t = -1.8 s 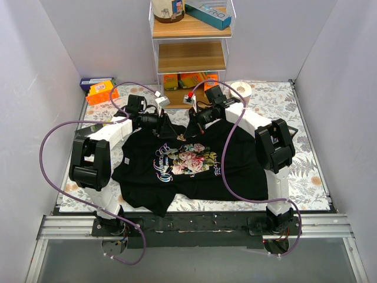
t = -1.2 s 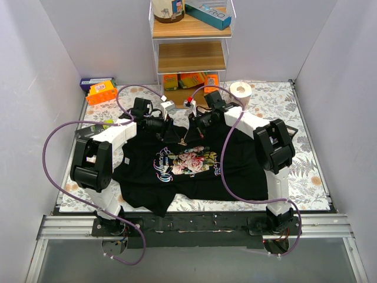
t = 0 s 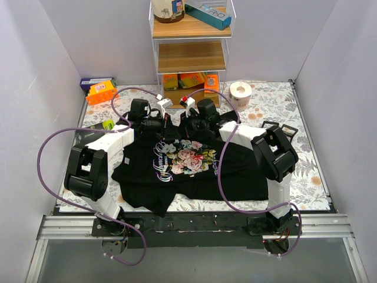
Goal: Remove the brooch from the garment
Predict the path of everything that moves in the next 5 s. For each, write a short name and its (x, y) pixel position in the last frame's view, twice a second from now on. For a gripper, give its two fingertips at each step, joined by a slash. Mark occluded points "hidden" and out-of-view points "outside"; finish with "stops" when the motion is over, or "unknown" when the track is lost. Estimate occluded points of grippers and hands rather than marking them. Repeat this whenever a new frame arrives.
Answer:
small gold and pink brooch: hidden (172, 130) hidden hidden hidden hidden hidden (173, 132) (178, 142) (181, 142) (181, 145)
robot's left gripper: (181, 137)/(181, 137) (163, 123)/(168, 122) (168, 130)/(170, 127) (166, 134)/(168, 129) (169, 131)/(169, 127) (169, 133)/(169, 129) (169, 131)/(169, 130) (169, 133)/(169, 133) (175, 145)/(175, 146) (178, 142)/(178, 142) (179, 146)/(179, 146)
robot's right gripper: (175, 132)/(175, 132) (177, 131)/(177, 131) (175, 132)/(175, 132) (175, 129)/(175, 129) (174, 130)/(174, 130) (174, 130)/(174, 130) (174, 133)/(174, 133) (185, 130)/(187, 125) (185, 140)/(186, 136) (187, 144)/(188, 141) (183, 144)/(184, 142)

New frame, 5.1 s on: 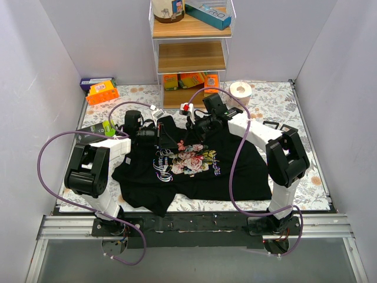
robot's left gripper: (179, 146)/(179, 146) (179, 143)/(179, 144) (178, 146)/(179, 147) (179, 145)/(179, 146) (171, 138)/(176, 145) (179, 138)/(183, 148) (184, 135)/(186, 144) (185, 135)/(187, 141) (189, 136)/(190, 144) (189, 138)/(190, 143) (181, 137)/(182, 138)
robot's right gripper: (183, 144)/(183, 142) (184, 145)/(184, 143) (188, 145)/(188, 141) (184, 147)/(184, 147) (184, 144)/(184, 144) (184, 140)/(184, 140) (188, 139)/(188, 139) (189, 139)/(189, 139) (189, 141)/(189, 141) (189, 141)/(189, 141) (198, 121)/(199, 123)

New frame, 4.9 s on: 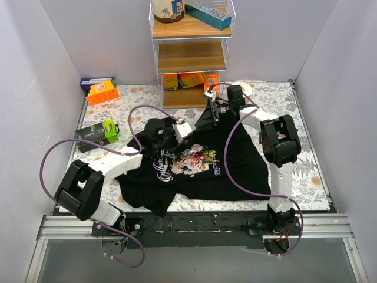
small gold and pink brooch: hidden (182, 140) (181, 138) (180, 138) (180, 138) (180, 139) (180, 139) (179, 137) (179, 135) stops
robot's left gripper: (184, 140)/(185, 141) (180, 137)/(181, 138) (178, 135)/(179, 135) (178, 136)/(178, 137) (178, 136)/(178, 136) (178, 136)/(179, 136) (178, 136)/(179, 136) (178, 136)/(179, 136) (176, 137)/(178, 138) (175, 138)/(179, 141) (182, 137)/(184, 141)
robot's right gripper: (195, 125)/(195, 129) (192, 129)/(194, 123) (184, 138)/(185, 133) (179, 148)/(180, 145) (183, 142)/(185, 139) (182, 136)/(183, 133) (182, 137)/(182, 135) (180, 138)/(180, 136) (179, 137)/(179, 137) (180, 131)/(180, 131) (181, 136)/(181, 136)

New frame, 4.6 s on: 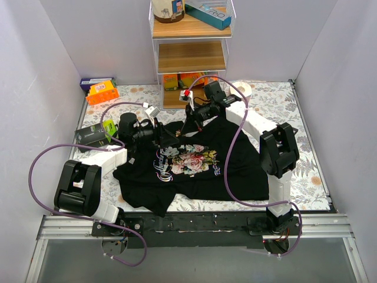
robot's left gripper: (176, 137)/(180, 140) (183, 138)/(185, 142) (183, 139)/(185, 141) (184, 138)/(185, 140) (183, 133)/(187, 138) (176, 131)/(182, 137) (184, 138)/(186, 142) (185, 136)/(187, 139) (185, 136)/(187, 137) (188, 133)/(190, 133) (189, 131)/(191, 132)
robot's right gripper: (180, 133)/(180, 133) (181, 136)/(181, 136) (182, 137)/(182, 137) (183, 136)/(183, 136) (184, 133)/(184, 133) (184, 136)/(184, 136) (184, 134)/(184, 134) (184, 134)/(184, 134) (185, 134)/(185, 134) (188, 130)/(188, 130) (189, 129)/(189, 129)

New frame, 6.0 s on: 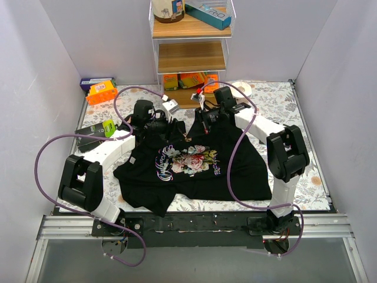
small gold and pink brooch: (187, 138) (176, 127) (168, 116) (171, 115) (174, 115) hidden (181, 100) (188, 104) (187, 112) (190, 116) (191, 117)
black floral-print T-shirt: (193, 163) (193, 163) (186, 158) stops
robot's left gripper: (181, 132)/(185, 137) (165, 131)/(172, 133) (153, 122)/(165, 125) (156, 128)/(167, 131) (173, 128)/(173, 129) (173, 124)/(174, 125) (165, 116)/(172, 124) (174, 105)/(181, 116) (186, 111)/(191, 118) (188, 107)/(192, 115) (191, 113)/(192, 118)
robot's right gripper: (186, 136)/(186, 136) (178, 127)/(178, 127) (166, 111)/(166, 111) (170, 111)/(170, 111) (167, 111)/(167, 111) (169, 105)/(169, 105) (180, 95)/(180, 95) (191, 102)/(191, 102) (191, 111)/(191, 111) (192, 113)/(192, 113) (192, 114)/(192, 114)

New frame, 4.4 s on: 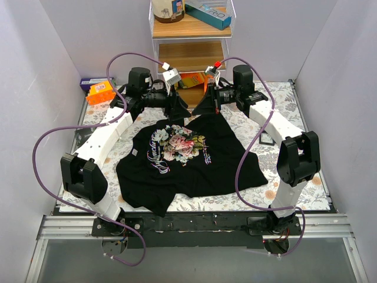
robot's left gripper: (188, 107)/(192, 115) (190, 112)/(192, 118) (192, 117)/(194, 122) (192, 116)/(194, 122) (191, 116)/(193, 121) (191, 116)/(193, 121) (191, 114)/(193, 118) (188, 109)/(192, 113) (181, 104)/(188, 112) (176, 109)/(184, 120) (186, 112)/(191, 121)

